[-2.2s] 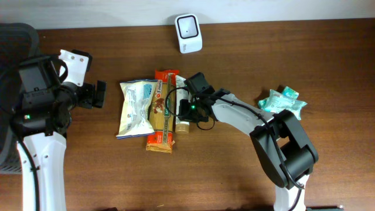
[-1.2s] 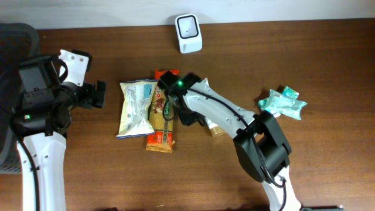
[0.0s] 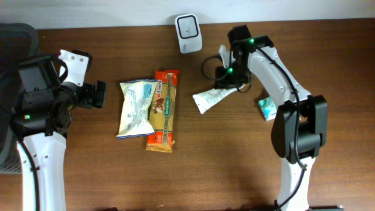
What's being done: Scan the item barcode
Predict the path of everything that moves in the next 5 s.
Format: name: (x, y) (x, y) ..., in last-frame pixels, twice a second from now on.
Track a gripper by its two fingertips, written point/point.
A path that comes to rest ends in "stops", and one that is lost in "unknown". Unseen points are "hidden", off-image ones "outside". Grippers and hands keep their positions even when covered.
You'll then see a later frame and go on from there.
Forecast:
white tube with gold cap: (219, 96) (221, 96) (226, 96) (224, 101) (216, 109) (210, 115) (214, 114) (217, 113) (215, 99) (209, 79) hidden
right gripper: (220, 86)/(238, 86) (198, 90)/(217, 91) (221, 88)/(241, 90) (228, 95)/(245, 94) (217, 112)/(226, 104) (210, 124)/(213, 111) (213, 124)/(218, 112) (216, 125)/(223, 112) (214, 113)/(220, 103) (210, 96)/(216, 88) (192, 34)/(200, 27)

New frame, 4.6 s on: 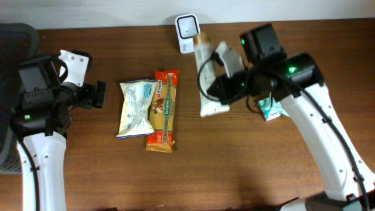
white tube with gold cap: (209, 76) hidden (203, 23) (203, 23) (196, 32) (243, 96) (249, 100) (255, 104) stops
right gripper: (209, 94)/(216, 86) (189, 25)/(197, 18) (202, 28)/(211, 32) (202, 28)/(211, 32) (197, 52)/(207, 45) (240, 103)/(254, 100) (224, 91)/(234, 83) (209, 80)/(214, 66) (179, 98)/(181, 83) (166, 109)/(169, 94) (166, 115)/(168, 100)

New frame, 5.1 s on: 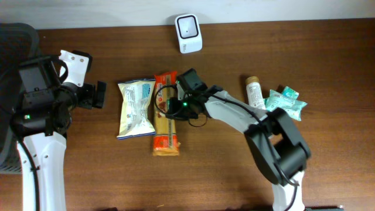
orange spaghetti packet: (166, 114) (182, 116) (199, 118) (199, 118) (198, 118) (197, 119) (219, 108) (186, 101) (199, 67) (212, 42) hidden
right gripper: (166, 116)/(168, 101) (166, 127)/(173, 116) (165, 138)/(178, 130) (185, 123)/(193, 111) (201, 113)/(204, 98) (199, 118)/(202, 104) (214, 105)/(226, 104) (189, 99)/(195, 88) (203, 74)/(207, 70) (216, 49)/(220, 45) (190, 23)/(197, 17)

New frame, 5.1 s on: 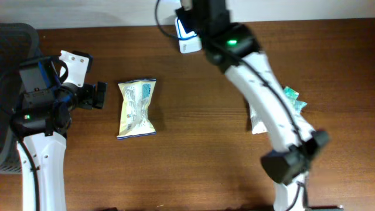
white tube with gold cap: (257, 105) (257, 105) (257, 105) (257, 105) (257, 105) (263, 105) (272, 105) (282, 105) stops
orange spaghetti packet: hidden hidden (175, 12) (186, 27) (214, 65) (234, 87) (249, 99) (264, 111) (267, 114) stops
teal wipes pouch: (285, 104) (285, 104) (285, 104) (285, 104) (285, 104) (291, 107) (300, 113) (310, 118) hidden (316, 123) (316, 123)
small teal tissue pack: (288, 97) (288, 97) (288, 97) (288, 97) hidden hidden hidden hidden (309, 98) stops
small teal and white tissue pack: hidden hidden (269, 109) (269, 109) (269, 109) (274, 109) (284, 108) (293, 107) hidden (295, 107) (295, 107)
right gripper: (183, 18)/(190, 12) (181, 18)/(188, 12) (178, 18)/(185, 13) (186, 33)/(195, 28) (210, 71)/(221, 67) (228, 90)/(242, 88) (243, 97)/(259, 96) (257, 104)/(277, 104) (200, 82)/(204, 68) (141, 110)/(144, 96) (158, 116)/(156, 102)

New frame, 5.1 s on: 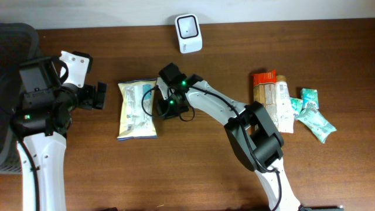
pale yellow snack bag: (137, 110) (137, 110) (137, 110) (137, 110) (137, 110) (143, 110) (157, 111) (169, 113) (169, 114) (174, 110) (179, 107)
right gripper: (161, 118)/(158, 103) (149, 91)/(152, 80) (149, 96)/(145, 84) (152, 98)/(151, 85) (169, 103)/(165, 90) (173, 94)/(167, 81) (183, 103)/(182, 94) (186, 108)/(189, 102) (168, 103)/(171, 91) (175, 99)/(180, 93) (181, 95)/(190, 95)

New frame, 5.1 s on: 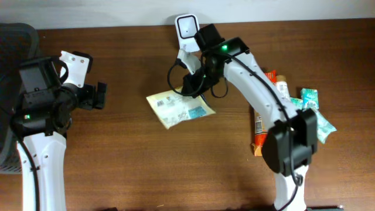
pale yellow snack bag: (180, 107) (175, 123) (180, 121) (189, 118) (190, 118) (189, 118) (186, 118) (182, 117) (180, 112) (182, 113) (186, 115)
right gripper: (183, 94)/(192, 96) (183, 115)/(196, 112) (189, 120)/(209, 120) (195, 120)/(207, 120) (189, 122)/(206, 118) (186, 120)/(207, 110) (186, 123)/(207, 113) (186, 128)/(206, 119) (190, 125)/(202, 120) (191, 122)/(201, 120) (192, 119)/(200, 120)

